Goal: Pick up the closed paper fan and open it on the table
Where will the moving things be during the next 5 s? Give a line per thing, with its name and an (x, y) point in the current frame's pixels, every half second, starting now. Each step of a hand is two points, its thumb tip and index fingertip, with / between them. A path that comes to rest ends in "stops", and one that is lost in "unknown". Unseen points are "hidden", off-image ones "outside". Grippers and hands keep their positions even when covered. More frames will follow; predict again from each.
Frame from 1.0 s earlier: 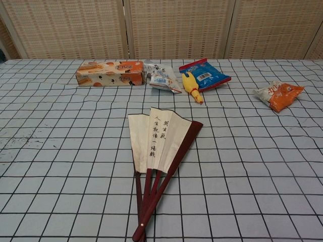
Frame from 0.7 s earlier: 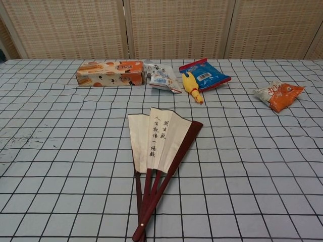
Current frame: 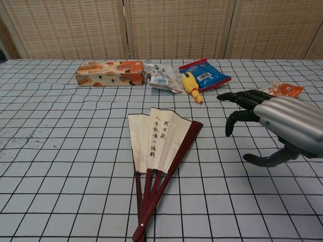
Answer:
paper folding fan: (158, 157) (158, 157) (155, 157) (150, 155) (144, 145) (113, 104) (100, 79) (84, 72) (73, 70) (73, 62) (101, 75)
left robot hand: outside outside outside outside outside outside (53, 140)/(66, 107) (79, 110)/(74, 91) (67, 100)/(58, 93) (47, 94)/(36, 90) (25, 98)/(19, 88)
right robot hand: (244, 157)/(228, 135) (194, 162)/(182, 144) (172, 165)/(161, 150) (163, 166)/(153, 155) (153, 119)/(143, 125) (138, 60)/(124, 60) (118, 34)/(106, 33) (94, 28)/(85, 26) (81, 27)/(73, 25) (99, 11)/(91, 10) (152, 15)/(138, 16)

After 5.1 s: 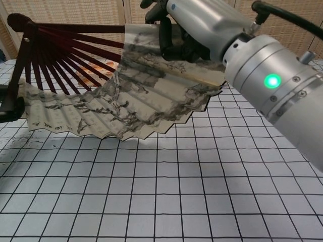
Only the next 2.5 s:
paper folding fan: (110, 81) (93, 98) (73, 158) (79, 164) (82, 169) (82, 169)
left robot hand: (21, 99)/(17, 88) (24, 112)/(17, 94) (4, 134)/(31, 97) (3, 134)/(23, 90) outside outside
right robot hand: (165, 19)/(148, 21) (171, 69)/(140, 39) (211, 132)/(167, 96) (249, 146)/(208, 100) (305, 132)/(267, 75) outside

